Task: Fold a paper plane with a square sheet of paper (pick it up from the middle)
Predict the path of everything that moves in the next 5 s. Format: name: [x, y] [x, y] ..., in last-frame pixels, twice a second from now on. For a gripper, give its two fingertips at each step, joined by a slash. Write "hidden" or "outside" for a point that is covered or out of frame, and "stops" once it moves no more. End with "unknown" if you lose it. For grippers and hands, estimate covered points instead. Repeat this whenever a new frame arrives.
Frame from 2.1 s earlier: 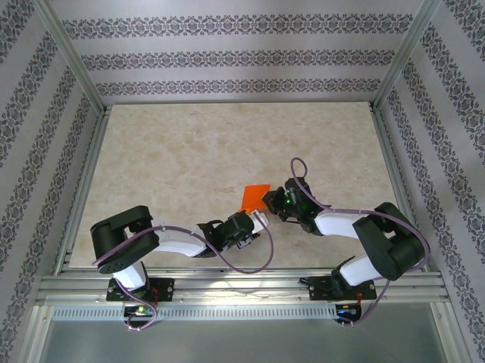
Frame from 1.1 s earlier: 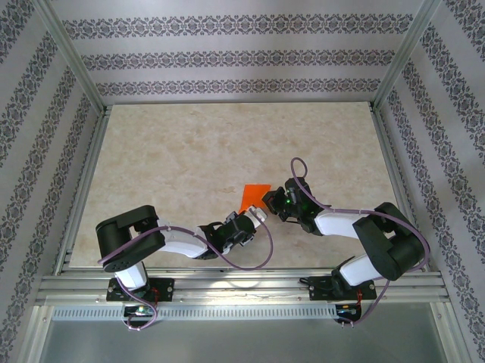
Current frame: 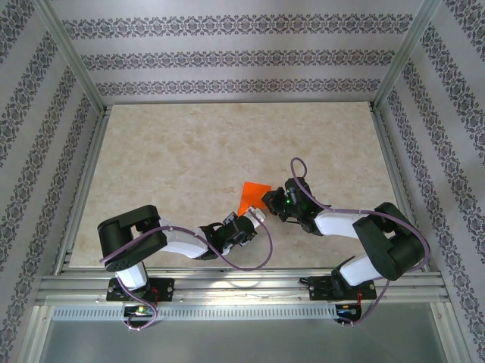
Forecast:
orange folded paper: [253, 199] [258, 206] [261, 205] [264, 204] [264, 204] [264, 201] stops
robot's right gripper: [262, 199]/[262, 200] [270, 191]/[276, 199] [283, 195]/[290, 205] [280, 199]/[288, 209] [273, 196]/[281, 206] [269, 197]/[274, 205] [266, 198]/[270, 203] [267, 201]/[268, 201] stops

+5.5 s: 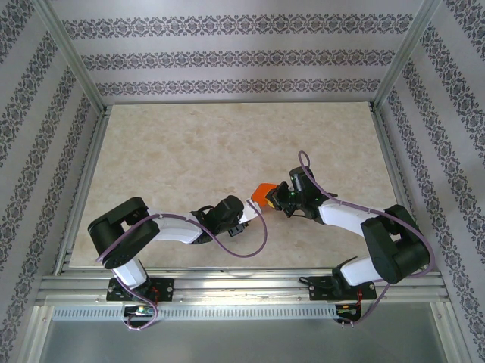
orange folded paper: [262, 198] [262, 198] [262, 198] [263, 199] [265, 203] [269, 206] [272, 209] [272, 202] [265, 197] stops
robot's left gripper: [245, 212]/[247, 216] [245, 211]/[247, 216] [245, 212]/[248, 217] [247, 214]/[247, 215] [250, 215]/[251, 215] [254, 222]/[255, 222] [263, 223]/[263, 223] [262, 217]/[262, 218] stops
robot's right gripper: [266, 198]/[266, 199] [266, 198]/[266, 199] [265, 198]/[265, 198] [265, 199]/[265, 199] [266, 195]/[272, 203] [280, 195]/[288, 205] [280, 198]/[287, 206] [279, 208]/[281, 210] [272, 201]/[272, 202] [263, 198]/[263, 198] [263, 196]/[263, 197]

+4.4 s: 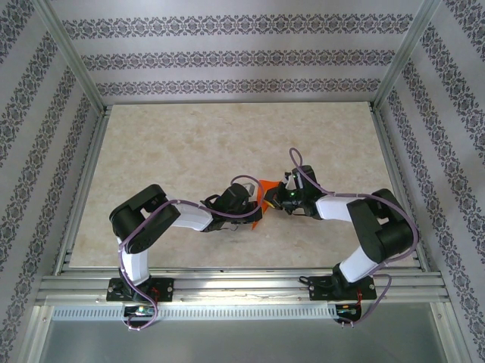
robot's left gripper: [261, 214]/[261, 214] [260, 215]/[261, 214] [260, 215]/[261, 215] [260, 216]/[261, 216] [259, 222]/[260, 222] [256, 224]/[259, 224] [255, 225]/[256, 225] [253, 229]/[254, 229] [254, 234]/[255, 234] [252, 240]/[252, 240] [269, 215]/[269, 215]

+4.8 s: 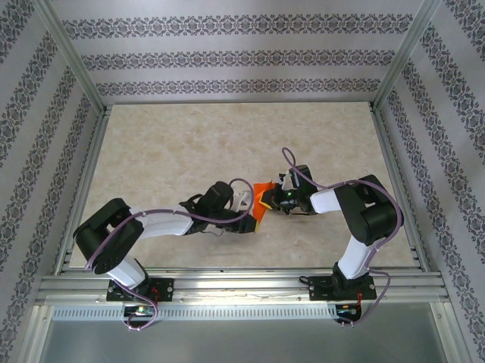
robot's left gripper: [258, 228]/[258, 228] [267, 219]/[267, 219] [264, 221]/[265, 221] [258, 227]/[259, 227] [256, 235]/[256, 235] [260, 227]/[260, 227] [267, 213]/[268, 213] [261, 220]/[261, 220] stops

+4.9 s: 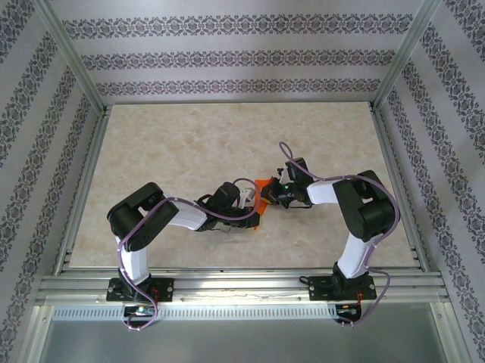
robot's left gripper: [260, 222]/[261, 222] [256, 227]/[257, 227] [267, 201]/[268, 200] [264, 205]/[265, 205] [259, 211]/[260, 210] [260, 210]/[260, 210] [260, 211]/[260, 210] [256, 213]/[256, 213] [263, 205]/[263, 205] [261, 212]/[261, 212] [261, 213]/[262, 213]

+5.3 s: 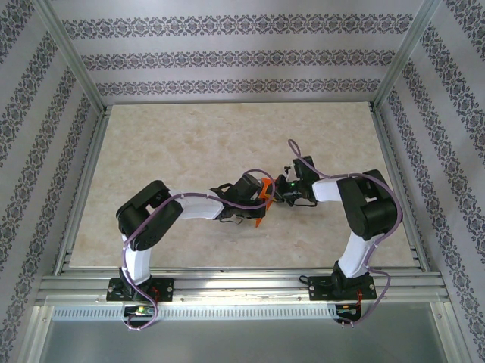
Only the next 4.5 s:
robot's left gripper: [262, 213]/[263, 213] [264, 213]/[264, 213] [265, 213]/[265, 213] [266, 214]/[266, 214] [266, 214]/[266, 214] [266, 214]/[266, 214] [266, 214]/[266, 214] [266, 215]/[266, 215] [266, 217]/[267, 217] [262, 225]/[262, 225]
robot's right gripper: [266, 193]/[266, 193] [271, 187]/[271, 187] [280, 177]/[281, 178] [287, 170]/[288, 171] [277, 186]/[277, 186] [280, 183]/[280, 183] [292, 173]/[292, 173] [278, 171]/[279, 172] [270, 193]/[270, 193] [270, 193]/[270, 193]

